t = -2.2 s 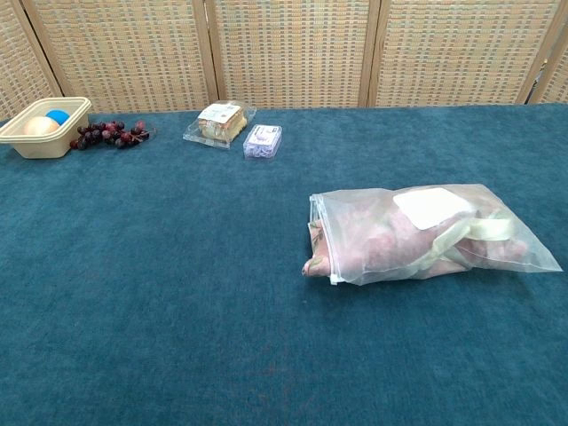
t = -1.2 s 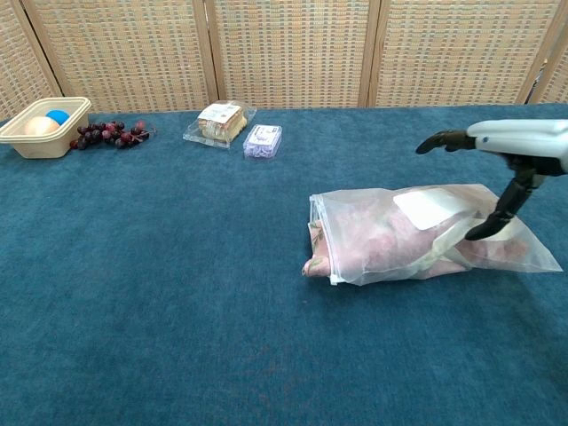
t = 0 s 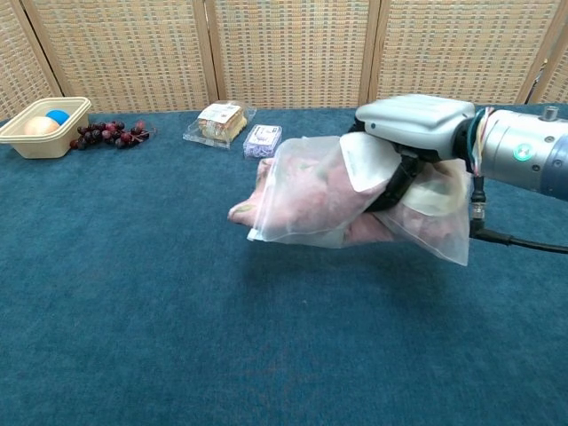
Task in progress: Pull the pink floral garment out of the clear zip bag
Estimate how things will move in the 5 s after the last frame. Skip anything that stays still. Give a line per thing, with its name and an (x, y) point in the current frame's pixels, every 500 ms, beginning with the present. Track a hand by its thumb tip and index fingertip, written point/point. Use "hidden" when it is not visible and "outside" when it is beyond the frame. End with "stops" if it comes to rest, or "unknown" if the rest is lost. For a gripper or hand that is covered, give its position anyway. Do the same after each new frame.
clear zip bag: (362, 193) (286, 171) (280, 172) (286, 166) (294, 164) (299, 171) (296, 189) (270, 216) (251, 233) stops
pink floral garment: (348, 194) (271, 173) (265, 174) (271, 169) (280, 167) (284, 174) (281, 191) (255, 213) (237, 227) stops
left robot hand: outside (113, 148)/(143, 98) (171, 163)/(197, 118) (192, 169)/(215, 120) (199, 168)/(222, 123) (198, 173)/(217, 134) (194, 176)/(201, 147) (177, 165)/(182, 143) (167, 155)/(173, 136) stops
right robot hand: (364, 209)/(345, 145) (294, 189)/(273, 122) (289, 190)/(269, 122) (294, 186)/(275, 118) (301, 184)/(283, 114) (305, 191)/(287, 122) (303, 209)/(288, 138) (337, 218)/(291, 131) (392, 253)/(315, 176) (416, 312)/(329, 273) (376, 329)/(293, 301)

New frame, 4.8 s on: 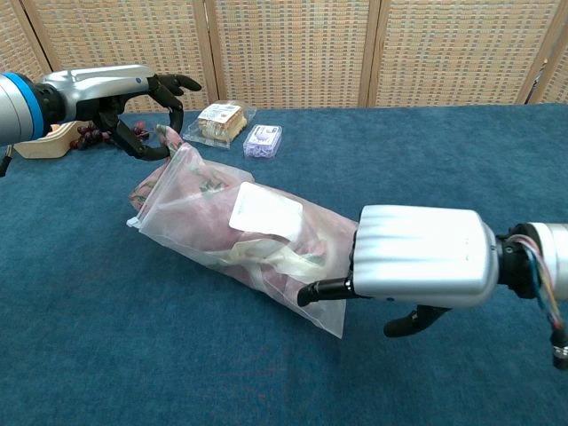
clear zip bag: (248, 233) (249, 234) (247, 233) (240, 230) (239, 230) (242, 232) (247, 224) (286, 203) (369, 181) (405, 174) (413, 188)
pink floral garment: (235, 226) (236, 228) (234, 226) (229, 223) (227, 223) (225, 223) (220, 211) (194, 190) (134, 176) (101, 199) (96, 216)
left robot hand: (169, 152)/(174, 132) (173, 154)/(179, 134) (176, 153)/(182, 133) (175, 151)/(178, 132) (171, 152)/(175, 132) (169, 152)/(173, 133) (158, 138)/(161, 119) (142, 117)/(144, 97) outside outside outside
right robot hand: (386, 331)/(301, 303) (361, 325)/(281, 298) (337, 318)/(261, 290) (320, 309)/(257, 288) (318, 308)/(271, 291) (323, 310)/(290, 296) (337, 298)/(310, 285) (383, 256)/(358, 246) (457, 200)/(433, 192) (493, 190)/(469, 180) (530, 208)/(458, 139)

